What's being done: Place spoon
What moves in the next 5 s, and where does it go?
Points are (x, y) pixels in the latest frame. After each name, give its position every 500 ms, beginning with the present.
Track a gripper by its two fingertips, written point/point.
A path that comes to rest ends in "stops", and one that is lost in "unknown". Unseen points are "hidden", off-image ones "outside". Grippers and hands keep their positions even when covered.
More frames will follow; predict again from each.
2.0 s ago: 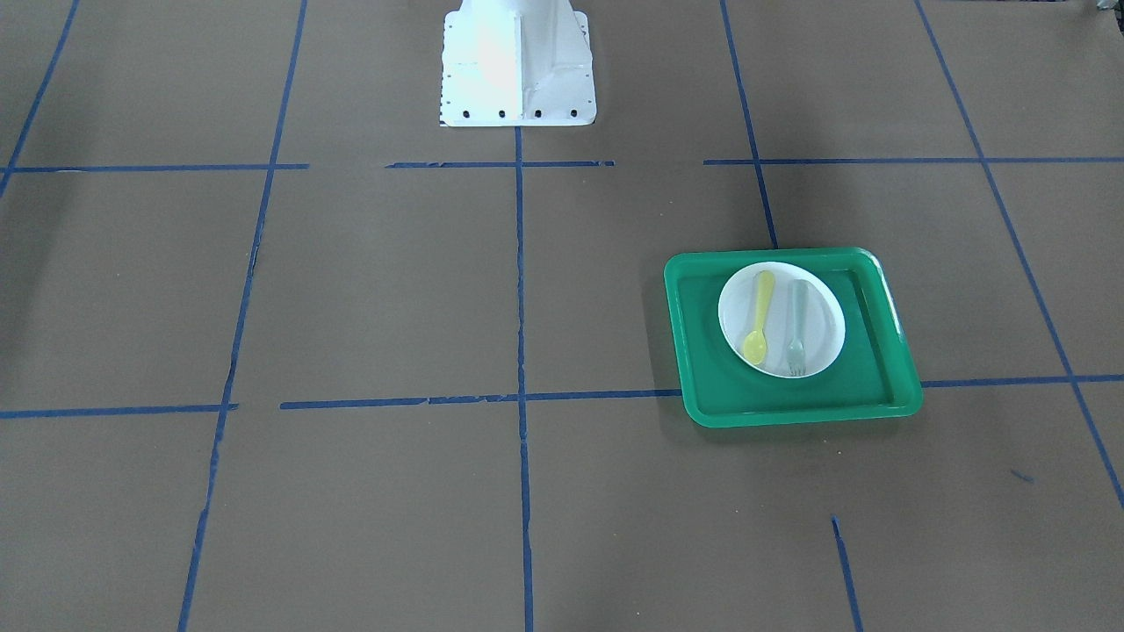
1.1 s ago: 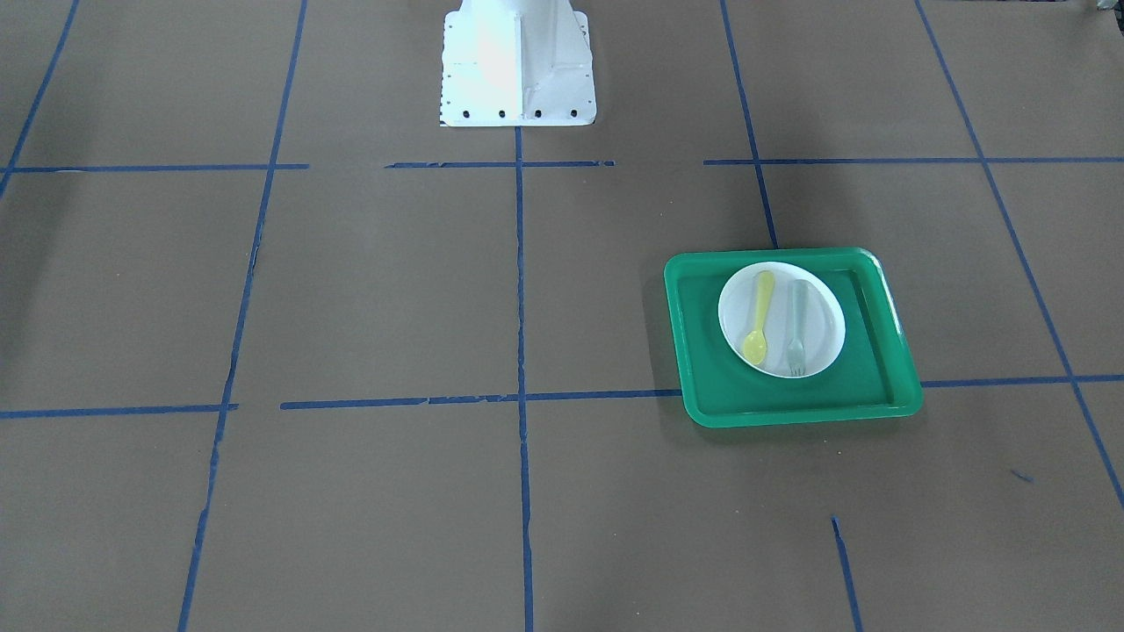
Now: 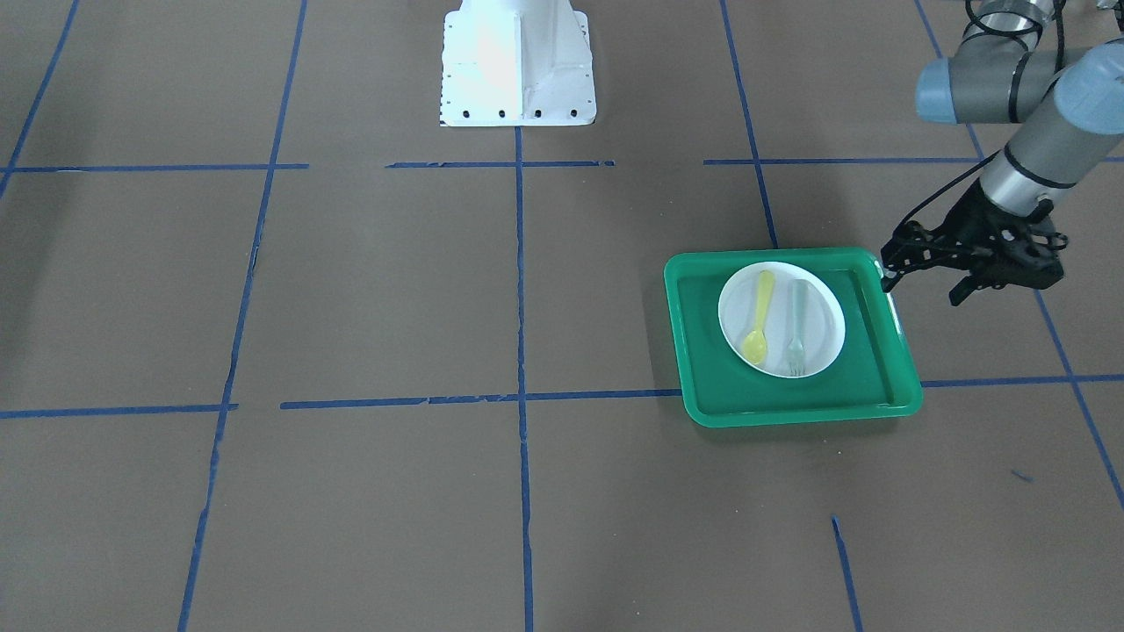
robot's left gripper: (937, 314)/(871, 302) (842, 331)/(780, 317) (797, 328)/(742, 316) (778, 329)/(740, 320) (779, 329)/(740, 319) (776, 330)/(746, 323) (777, 331)/(747, 324) (775, 331)/(745, 324) (772, 331)/(746, 325) (769, 331)/(753, 327) (773, 332)/(762, 330)

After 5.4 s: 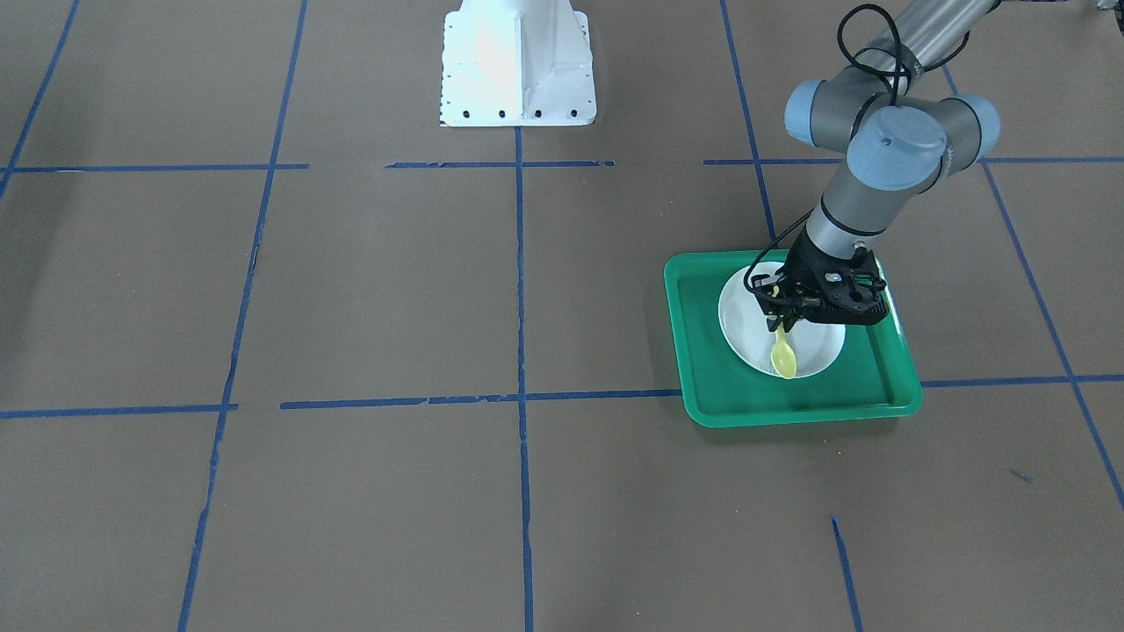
yellow plastic spoon: (780, 335) (751, 333) (722, 330) (697, 328) stops
robot's left gripper: (776, 339)/(765, 339) (719, 335)/(709, 336) (707, 331)/(696, 332) (726, 329)/(684, 330) (811, 312)/(743, 314) (1082, 293)/(997, 287) outside outside outside outside outside

